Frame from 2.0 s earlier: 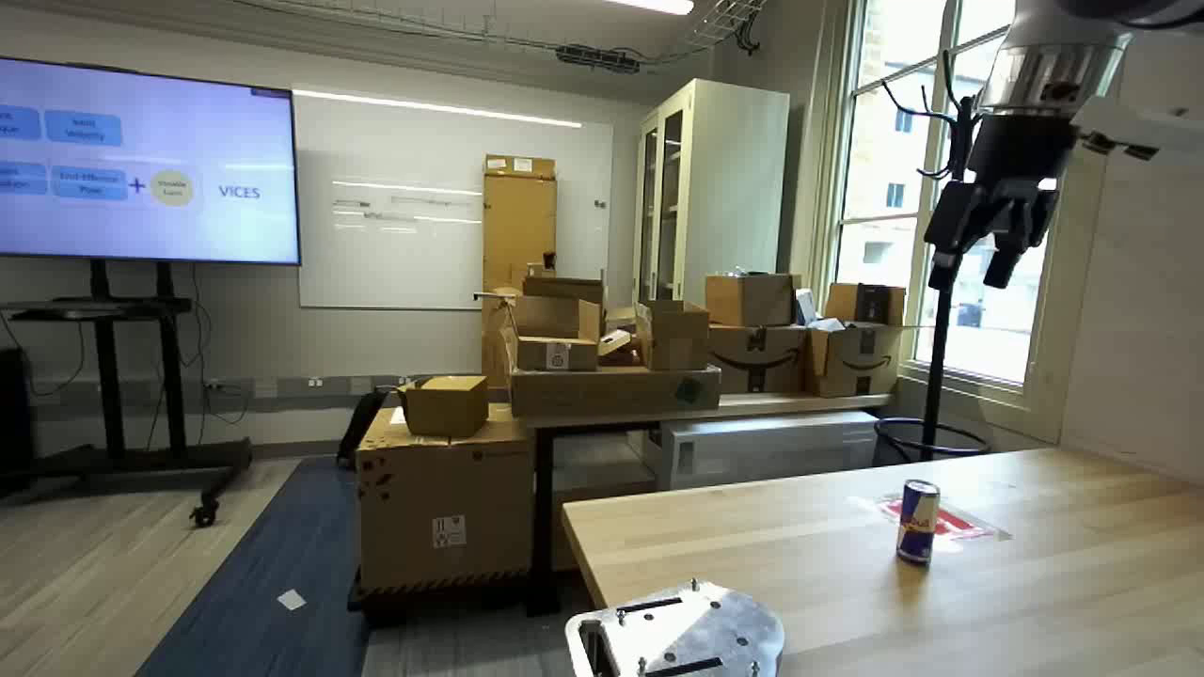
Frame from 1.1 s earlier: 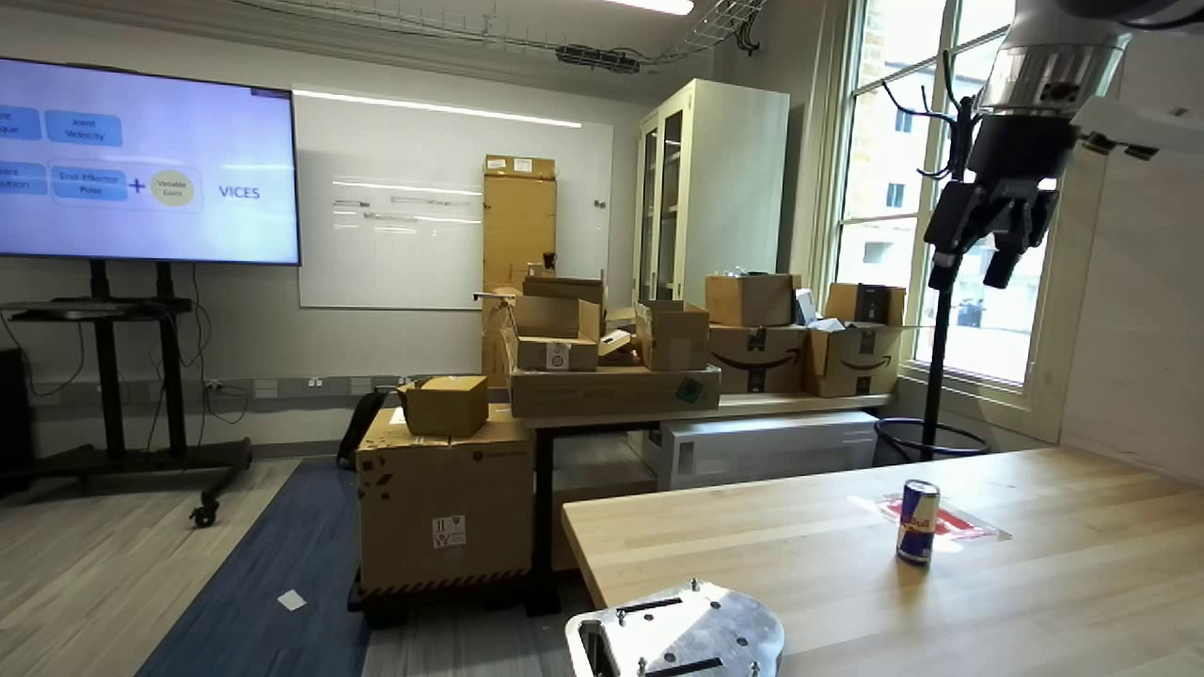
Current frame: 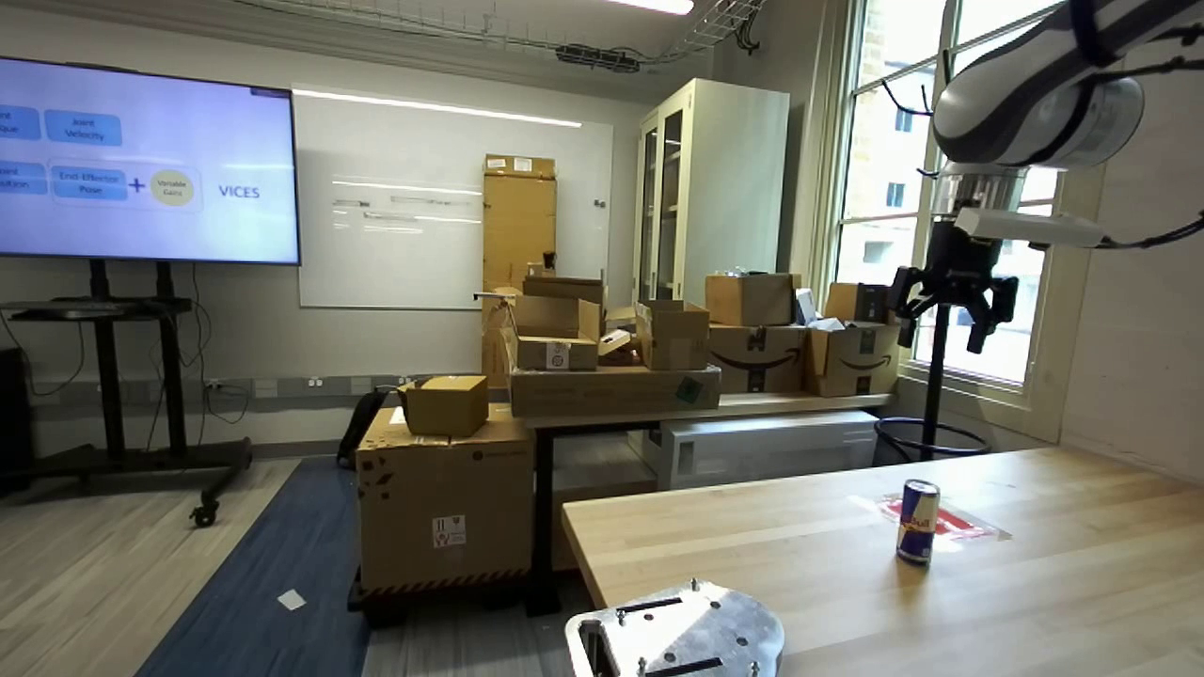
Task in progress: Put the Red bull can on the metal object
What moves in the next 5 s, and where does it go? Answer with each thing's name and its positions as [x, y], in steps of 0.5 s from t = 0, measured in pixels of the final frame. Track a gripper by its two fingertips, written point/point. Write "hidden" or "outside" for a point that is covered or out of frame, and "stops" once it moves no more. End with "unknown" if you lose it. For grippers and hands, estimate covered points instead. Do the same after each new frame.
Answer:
Red Bull can: [916, 521] [916, 521] [916, 521] [916, 521] [916, 521] [916, 521] [916, 521] [916, 520] [917, 502] [890, 449] [815, 434]
gripper: [970, 352]/[908, 348] [964, 374]/[903, 365] [988, 410]/[926, 400] [967, 450]/[907, 440] [957, 471]/[900, 463] [956, 488]/[900, 482] [951, 501]/[895, 496] [941, 510]/[904, 507] [940, 492]/[906, 489] [912, 437]/[879, 434] [821, 411]/[792, 412]

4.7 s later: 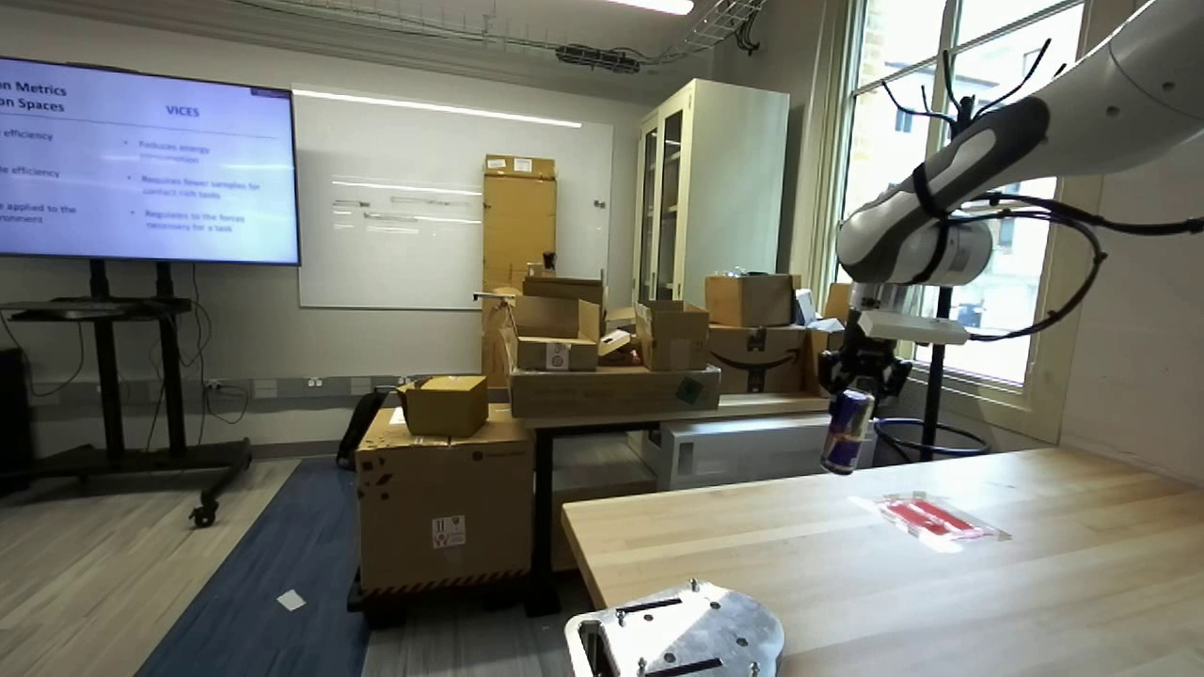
Red Bull can: [848, 433] [785, 436] [743, 457] [712, 481] [698, 508] [697, 537] [704, 559] [711, 569] [716, 574] stops
gripper: [865, 417]/[834, 415] [799, 415]/[771, 420] [748, 429]/[722, 435] [726, 460]/[699, 467] [711, 485]/[683, 490] [712, 513]/[684, 520] [719, 532]/[691, 539] [726, 544]/[698, 552] [745, 537]/[705, 559] [770, 498]/[736, 530] [835, 470]/[787, 480]

